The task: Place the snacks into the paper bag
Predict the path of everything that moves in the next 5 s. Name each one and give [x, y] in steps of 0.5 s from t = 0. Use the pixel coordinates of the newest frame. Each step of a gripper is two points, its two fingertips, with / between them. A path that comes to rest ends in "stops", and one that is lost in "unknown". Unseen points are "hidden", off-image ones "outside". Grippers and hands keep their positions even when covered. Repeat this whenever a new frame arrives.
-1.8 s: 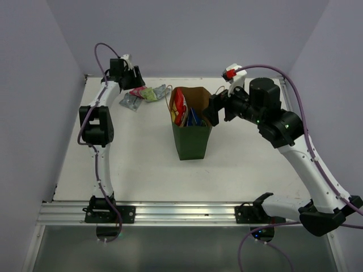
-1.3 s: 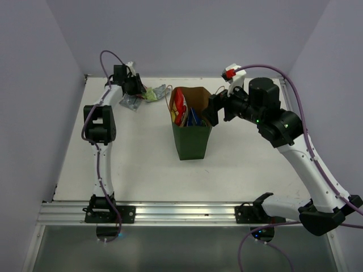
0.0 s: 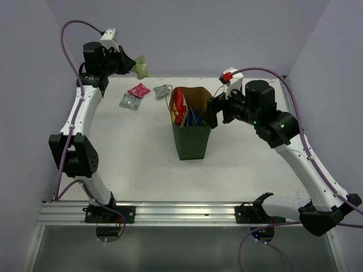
green snack packet: [140, 67] [139, 54] [162, 52] [180, 58] [187, 68] [193, 78] [199, 88] [200, 104] [200, 115] stops
robot's left gripper: [135, 62]/[135, 62] [132, 47]/[132, 47] [155, 43]/[155, 43] [175, 49]/[175, 49] [199, 63]/[199, 63] [200, 69]/[200, 69] [200, 78]/[200, 78] [199, 84]/[200, 88] [197, 77]/[204, 91] [172, 47]/[191, 64] [124, 66]/[147, 68]
robot's right gripper: [202, 115]/[220, 102] [203, 116]/[222, 105] [203, 117]/[221, 106] [201, 119]/[219, 107] [201, 120]/[219, 108] [201, 121]/[219, 109] [201, 121]/[219, 109] [201, 121]/[219, 109] [201, 121]/[219, 109] [202, 122]/[219, 110] [202, 125]/[219, 113]

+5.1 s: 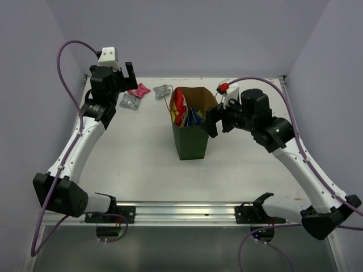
silver snack packet: [130, 101] [130, 101] [130, 101] [130, 101] [130, 105] [129, 109] [127, 97] [129, 76] [149, 68] [170, 61] hidden
robot's left gripper: [112, 76]/[134, 74] [97, 94]/[115, 87] [106, 103]/[122, 96] [116, 98]/[128, 94] [126, 100]/[129, 99] [127, 105]/[127, 105] [117, 95]/[117, 95] [123, 68]/[123, 68] [130, 44]/[130, 44] [155, 47]/[155, 47] [189, 61]/[189, 61]

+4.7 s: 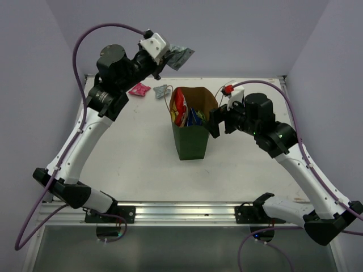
silver snack packet: [179, 57] hidden hidden hidden [201, 111] stops
robot's left gripper: [174, 52]/[174, 52] [198, 72]/[198, 73] [202, 84]/[202, 84] [200, 91]/[201, 92] [200, 86]/[201, 98] [191, 67]/[200, 87] [142, 40]/[167, 51] [114, 52]/[138, 54] [111, 70]/[132, 69] [114, 83]/[132, 81] [122, 92]/[138, 86]

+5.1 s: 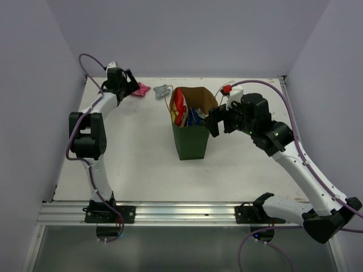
pink snack packet: [140, 90] [140, 90] [140, 90] [141, 90] [140, 93] [125, 85] [123, 73] [141, 60] [158, 53] [180, 57] [197, 73]
robot's left gripper: [123, 94]/[137, 86] [129, 98]/[136, 87] [133, 99]/[137, 91] [136, 95]/[136, 95] [134, 97]/[134, 97] [126, 86]/[126, 86] [121, 74]/[121, 74] [128, 60]/[128, 60] [142, 53]/[142, 53] [168, 55]/[168, 55] [189, 73]/[189, 73]

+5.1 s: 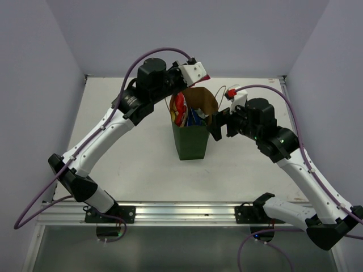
pink snack packet: [200, 79] [204, 91] [200, 103] [198, 109] stops
robot's left gripper: [189, 74]/[189, 74] [193, 85]/[193, 85] [194, 88]/[195, 90] [190, 74]/[199, 90] [161, 49]/[183, 62] [121, 48]/[145, 50] [123, 74]/[140, 67] [140, 95]/[149, 82] [154, 103]/[160, 90] [158, 101]/[163, 89] [158, 98]/[161, 90]

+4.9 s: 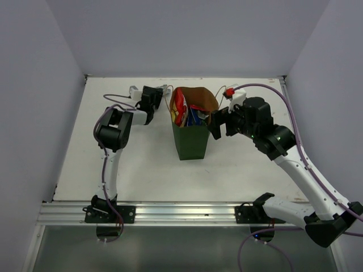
crumpled silver snack packet: [162, 91] [162, 91] [152, 99] [138, 88] [128, 75] [127, 58] [149, 55] [181, 71] [197, 84] [200, 93] [203, 108]
robot's left gripper: [159, 98]/[161, 89] [158, 96]/[158, 95] [148, 103]/[148, 103] [133, 94]/[133, 94] [121, 78]/[121, 78] [118, 59]/[118, 59] [139, 53]/[139, 53] [173, 68]/[173, 68] [191, 79]/[191, 79] [195, 88]/[195, 88] [196, 86]/[197, 93]

